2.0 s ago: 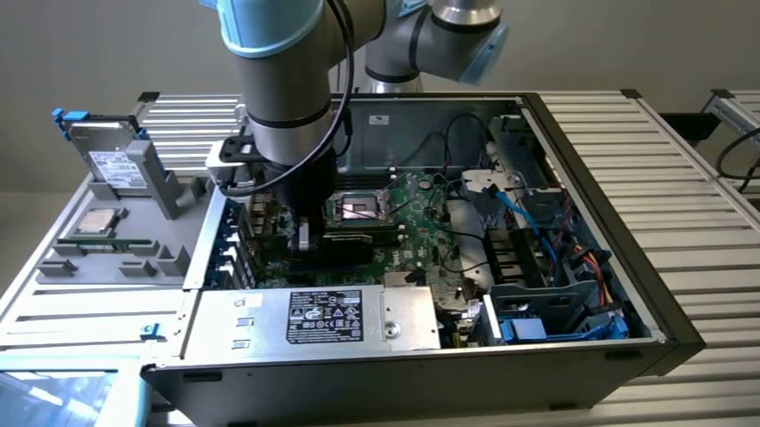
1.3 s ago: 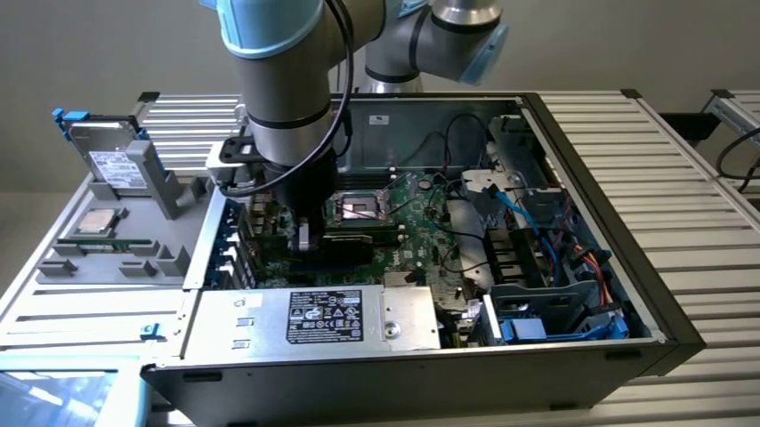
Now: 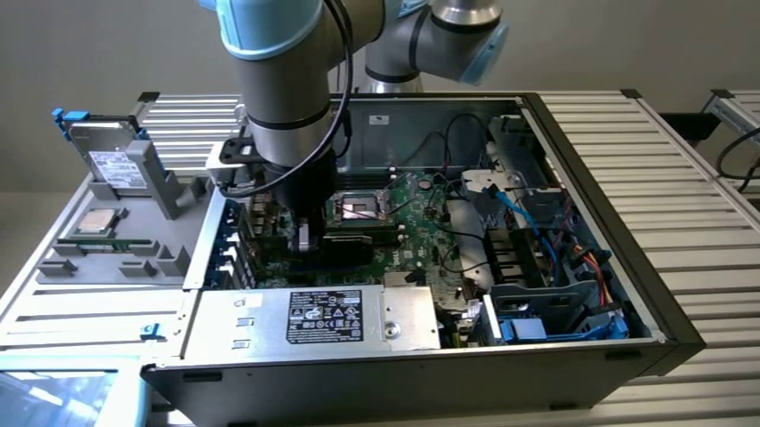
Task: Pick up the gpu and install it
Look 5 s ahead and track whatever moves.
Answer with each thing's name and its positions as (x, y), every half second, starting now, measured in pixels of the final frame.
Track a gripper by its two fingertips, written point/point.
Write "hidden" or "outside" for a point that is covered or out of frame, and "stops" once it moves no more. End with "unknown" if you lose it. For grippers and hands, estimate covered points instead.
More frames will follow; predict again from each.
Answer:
gripper: (320, 251)/(320, 262) (320, 251)/(320, 263) (320, 251)/(320, 263) (320, 251)/(320, 263) (320, 252)/(320, 263) (320, 252)/(319, 264) (320, 252)/(319, 264) (320, 247)/(319, 266) (320, 240)/(319, 264) (319, 230)/(318, 254) (318, 218)/(316, 243)

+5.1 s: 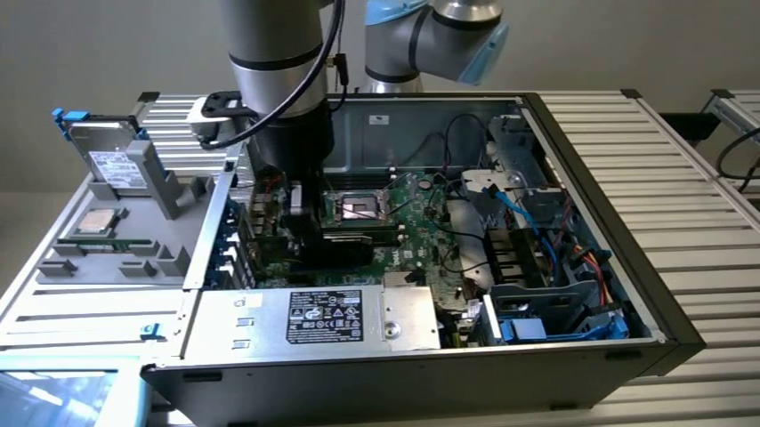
gripper: (318, 216)/(316, 241) (317, 216)/(315, 240) (317, 216)/(315, 240) (317, 216)/(316, 239) (317, 224)/(316, 232) (315, 227)/(315, 228) (311, 228)/(311, 229) (308, 232)/(308, 233) (307, 237)/(307, 238) (307, 235)/(307, 237) (313, 225)/(313, 226)

